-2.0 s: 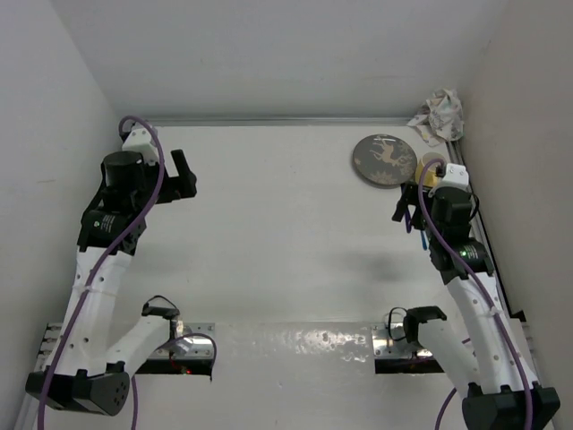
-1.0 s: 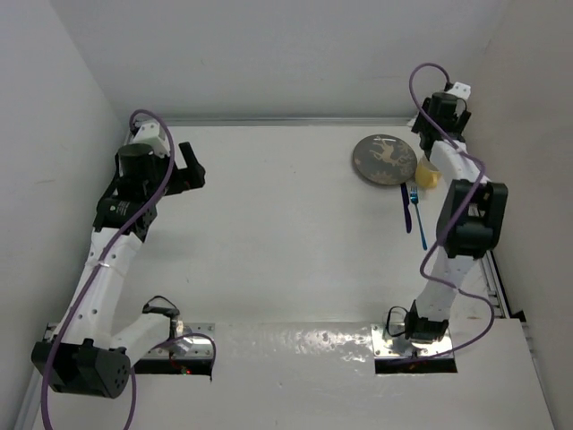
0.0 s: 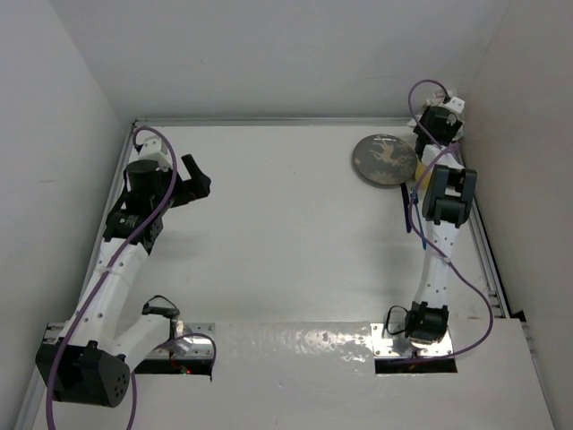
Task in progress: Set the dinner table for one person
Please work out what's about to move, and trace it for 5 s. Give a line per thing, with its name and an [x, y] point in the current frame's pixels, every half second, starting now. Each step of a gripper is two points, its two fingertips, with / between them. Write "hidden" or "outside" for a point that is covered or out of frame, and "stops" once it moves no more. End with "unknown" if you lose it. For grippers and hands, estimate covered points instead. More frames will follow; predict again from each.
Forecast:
animal-print cloth placemat: [439, 116] [439, 116] [438, 116] [437, 114] [422, 109] [361, 95] [271, 217] [263, 231] stops
robot's left gripper: [178, 187]/[210, 179] [181, 188]/[211, 179] [183, 190]/[212, 181] [183, 191]/[212, 182] [185, 192]/[214, 184] [178, 188]/[209, 183] [176, 206]/[205, 202] [202, 213]/[223, 208] [227, 221]/[247, 215] [236, 205]/[250, 202] [244, 199]/[245, 199]
robot's right gripper: [428, 127]/[445, 136] [437, 130]/[438, 130] [433, 120]/[433, 120] [432, 116]/[433, 117] [424, 86]/[425, 86] [381, 37]/[381, 37] [341, 155]/[358, 149] [358, 202]/[379, 202] [343, 221]/[361, 222] [330, 221]/[350, 220] [303, 228]/[317, 227]

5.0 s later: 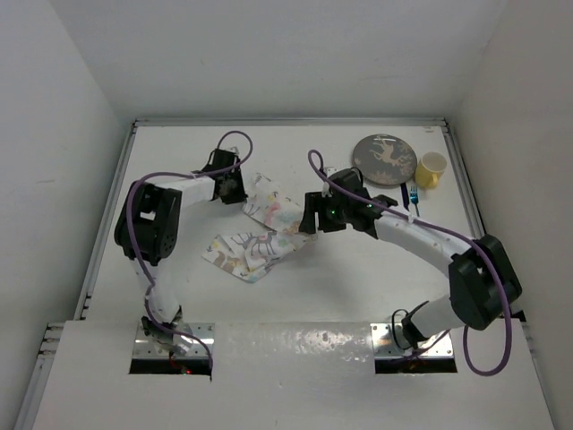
animal-print cloth placemat: [263, 231] [262, 211] [267, 155] [258, 214] [261, 221] [261, 221] [262, 219] [269, 192] [269, 143] [279, 158] [280, 217]
robot's left gripper: [245, 200]/[245, 200] [229, 146]/[229, 146] [195, 106]/[195, 105] [190, 217]/[191, 216] [190, 218]/[190, 218] [190, 216]/[191, 216] [190, 213]/[190, 213] [179, 160]/[180, 160] [176, 72]/[176, 72] [188, 147]/[188, 147] [197, 239]/[203, 236]
robot's right gripper: [302, 227]/[319, 225] [318, 200]/[319, 200] [329, 136]/[330, 135] [324, 248]/[338, 234] [335, 225]/[355, 222] [331, 238]/[350, 235] [341, 235]/[342, 235] [365, 165]/[365, 165] [373, 94]/[374, 94] [383, 149]/[383, 149] [366, 261]/[370, 261]

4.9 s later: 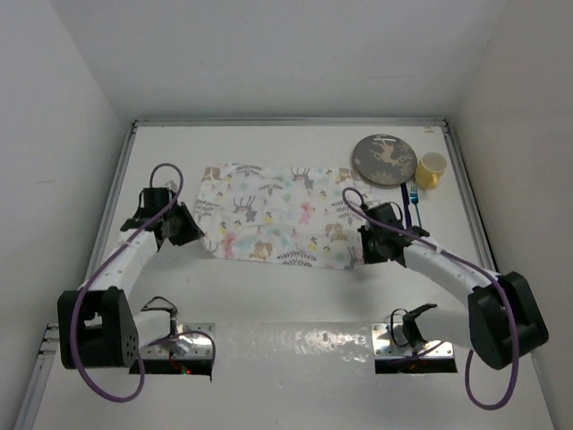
animal-print cloth placemat: [279, 216] [281, 220] [282, 221] [283, 224] stops
robot's left gripper: [200, 234]/[203, 233] [187, 226]/[201, 218] [218, 223]/[232, 220] [221, 235]/[232, 231] [217, 249]/[229, 244] [204, 203]/[230, 194] [191, 210]/[224, 207] [191, 213]/[224, 212] stops
robot's right gripper: [364, 257]/[366, 257] [367, 234]/[387, 234] [348, 211]/[368, 209] [349, 218]/[372, 215] [351, 219]/[374, 217] [365, 194]/[387, 202] [381, 181]/[394, 201] [380, 180]/[386, 201] [380, 169]/[381, 188] [380, 181]/[380, 182] [377, 178]/[378, 179]

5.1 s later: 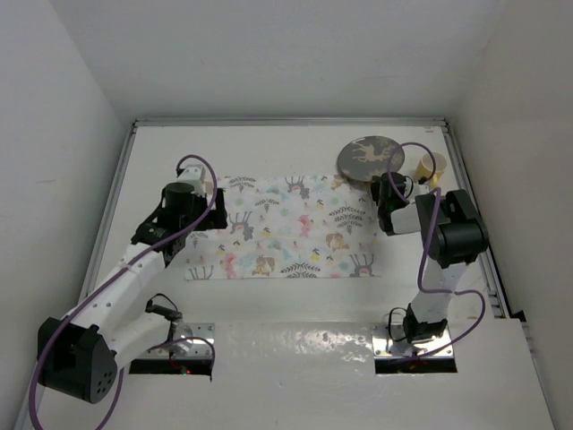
grey reindeer plate: [371, 159] [340, 147] [296, 189] [282, 222] [285, 231] stops
yellow mug: [431, 170] [431, 170] [431, 170] [431, 170] [431, 170] [431, 170] hidden [431, 170] [430, 169] [403, 146] [369, 165]
robot's right gripper: [376, 178]/[376, 178] [353, 167]/[353, 168] [320, 205]/[320, 206] [310, 232]/[310, 233] [311, 238]/[318, 244] [363, 192]/[381, 196] [422, 188]/[444, 194] [427, 179]/[444, 183] [430, 183]/[434, 184] [409, 161]/[413, 161] [371, 179]/[373, 178]

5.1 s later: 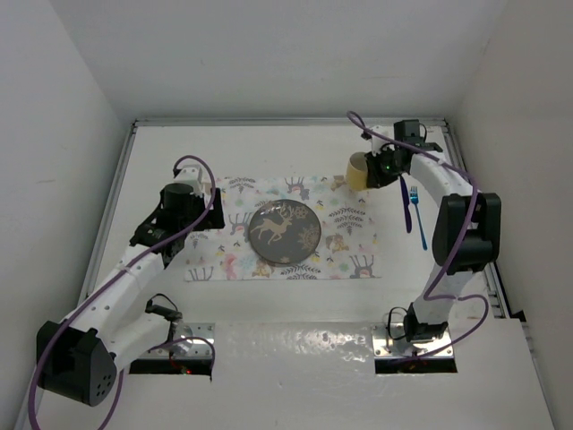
dark blue knife: [406, 203] [406, 203] [406, 203] [406, 203] [406, 203] [406, 203] [404, 210] [390, 224] [369, 240] [355, 237] [347, 234]
robot's right gripper: [368, 184]/[371, 183] [362, 191]/[364, 190] [358, 193]/[370, 186] [404, 178]/[416, 178] [402, 215]/[415, 217] [407, 219]/[409, 219] [407, 218]/[408, 218] [394, 245]/[395, 245] [369, 258]/[371, 258] [357, 252]/[359, 252] [350, 248]/[351, 248]

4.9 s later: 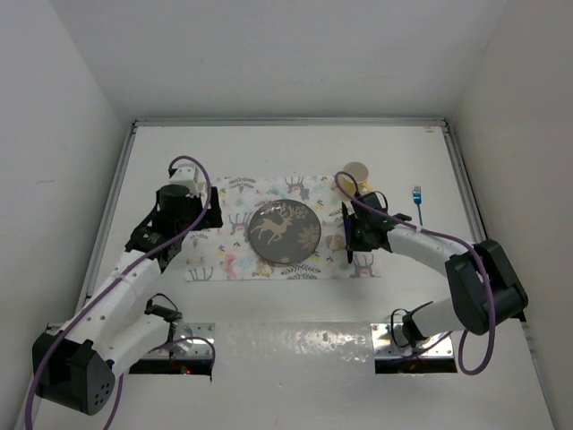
shiny blue fork: [420, 216] [420, 216] [420, 216] [420, 216] [418, 216] [372, 200] [291, 200] [237, 222] [231, 230] [226, 240] [226, 240]
robot's left gripper: [186, 210]/[219, 210] [186, 210]/[219, 210] [185, 210]/[218, 210] [185, 210]/[218, 209] [184, 212]/[217, 211] [175, 203]/[210, 199] [159, 204]/[196, 196] [147, 216]/[184, 205] [144, 221]/[181, 209] stops
robot's right gripper: [350, 247]/[351, 247] [344, 253]/[357, 254] [398, 223]/[406, 224] [417, 211]/[428, 212] [419, 211]/[420, 211] [395, 170]/[395, 170] [263, 194]/[264, 193] [239, 214]/[239, 214] [228, 223]/[229, 223] [226, 230]/[227, 230] [219, 225]/[236, 223]

